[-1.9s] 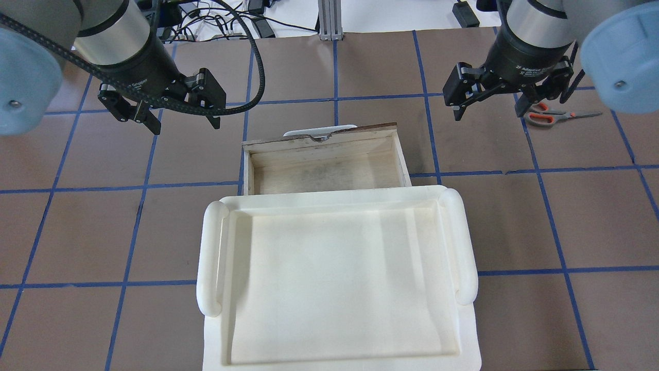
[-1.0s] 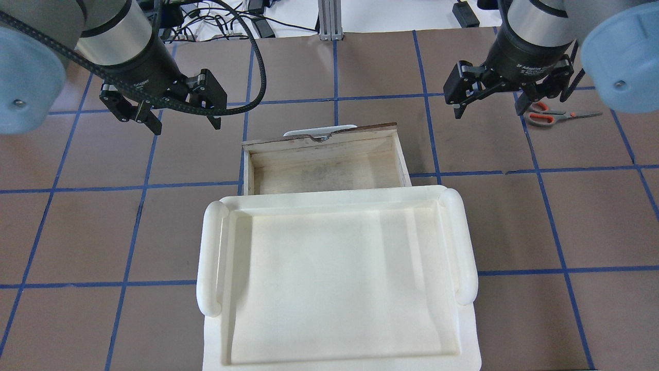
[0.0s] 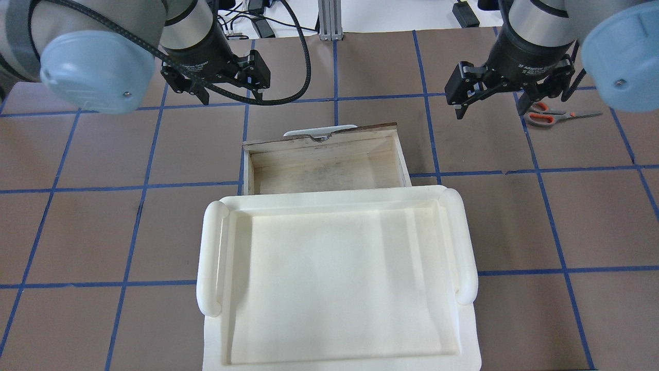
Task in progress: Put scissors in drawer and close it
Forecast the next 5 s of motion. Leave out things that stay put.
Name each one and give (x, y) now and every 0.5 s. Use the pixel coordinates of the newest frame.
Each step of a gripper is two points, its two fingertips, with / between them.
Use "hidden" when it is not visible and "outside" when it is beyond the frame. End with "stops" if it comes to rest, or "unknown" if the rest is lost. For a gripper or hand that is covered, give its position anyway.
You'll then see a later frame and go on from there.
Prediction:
robot's left gripper: (208, 100)/(257, 97) (217, 88)/(265, 85) (210, 91)/(260, 87) (203, 105)/(254, 100) (198, 106)/(250, 99) (186, 106)/(239, 97) (181, 113)/(233, 104) (175, 119)/(228, 109) (173, 122)/(226, 112) stops
robot's right gripper: (460, 114)/(517, 111) (467, 114)/(519, 104) (521, 105)/(553, 77) (545, 105)/(560, 72) (558, 117)/(561, 84) (572, 127)/(570, 96) (576, 126)/(569, 94) (576, 122)/(567, 91) (572, 126)/(561, 96) (570, 130)/(559, 100) (569, 131)/(559, 103)

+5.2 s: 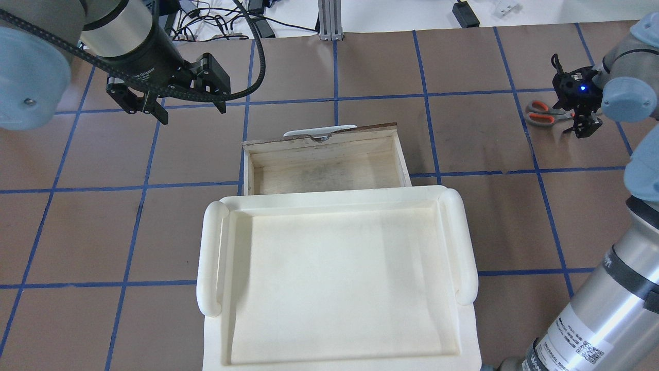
orange-handled scissors: (557, 114) (559, 120) (565, 111) (567, 105) (551, 86) (492, 72) (418, 101) (351, 130) (320, 157) stops
robot's right gripper: (569, 132)/(559, 106) (567, 126)/(562, 114) (570, 114)/(568, 109) (573, 104)/(571, 99) (556, 81)/(554, 76) (504, 73)/(503, 68) (429, 95)/(429, 90) (360, 139)/(361, 133) (330, 166)/(332, 160) stops

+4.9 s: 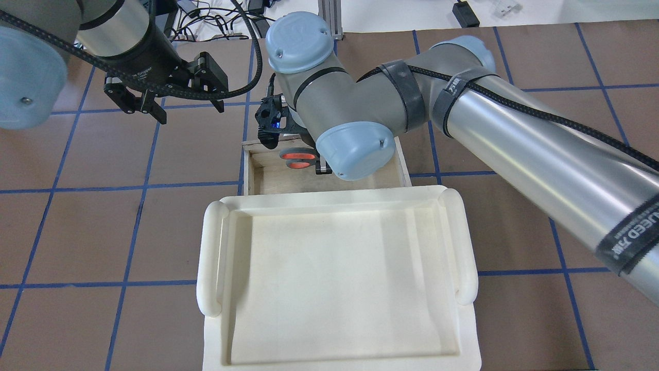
robot's left gripper: (168, 119)/(220, 108) (168, 119)/(220, 108) (167, 119)/(219, 108) (167, 119)/(219, 107) (166, 118)/(219, 107) (185, 106)/(234, 92) (228, 94)/(273, 85) (264, 92)/(305, 88) (293, 106)/(330, 103) (303, 120)/(338, 118) (306, 137)/(341, 134)
robot's right gripper: (330, 165)/(330, 159) (328, 160)/(328, 155) (325, 162)/(332, 134) (317, 153)/(346, 119) (359, 130)/(404, 112) (427, 116)/(480, 111) (436, 113)/(490, 112) (442, 112)/(496, 111) (447, 106)/(502, 105) stops

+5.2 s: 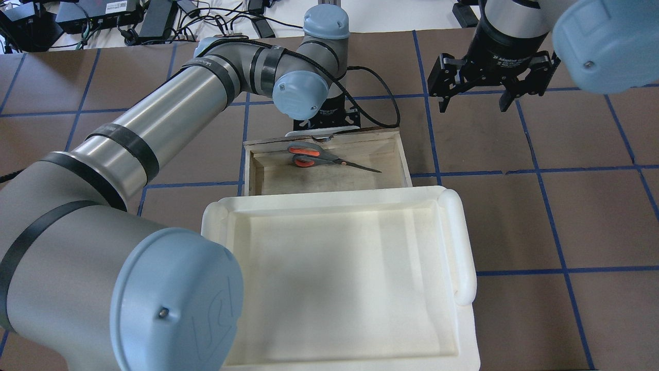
orange-handled scissors: (326, 160) (330, 164) (332, 170) (330, 181) (329, 194) hidden hidden hidden hidden hidden hidden
wooden drawer with white handle: (327, 168) (330, 173) (330, 179) (329, 190) (330, 206) (331, 221) (331, 232) hidden hidden hidden hidden
robot's left gripper: (308, 141)/(344, 139) (308, 143)/(344, 142) (305, 143)/(343, 141) (299, 149)/(339, 148) (296, 166)/(337, 165) (292, 180)/(334, 179) (291, 197)/(333, 196) (291, 201)/(334, 201) (286, 175)/(330, 172) (265, 135)/(313, 129) (236, 132)/(290, 124)

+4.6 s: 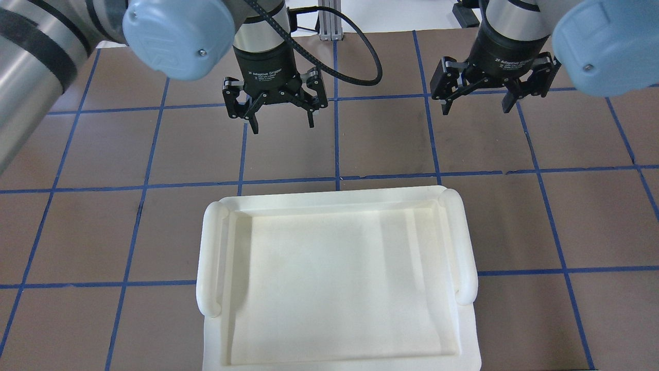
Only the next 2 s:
robot's left gripper: (260, 130)/(310, 124) (229, 138)/(284, 129) (190, 131)/(245, 121) (168, 120)/(223, 112) (168, 121)/(223, 112)

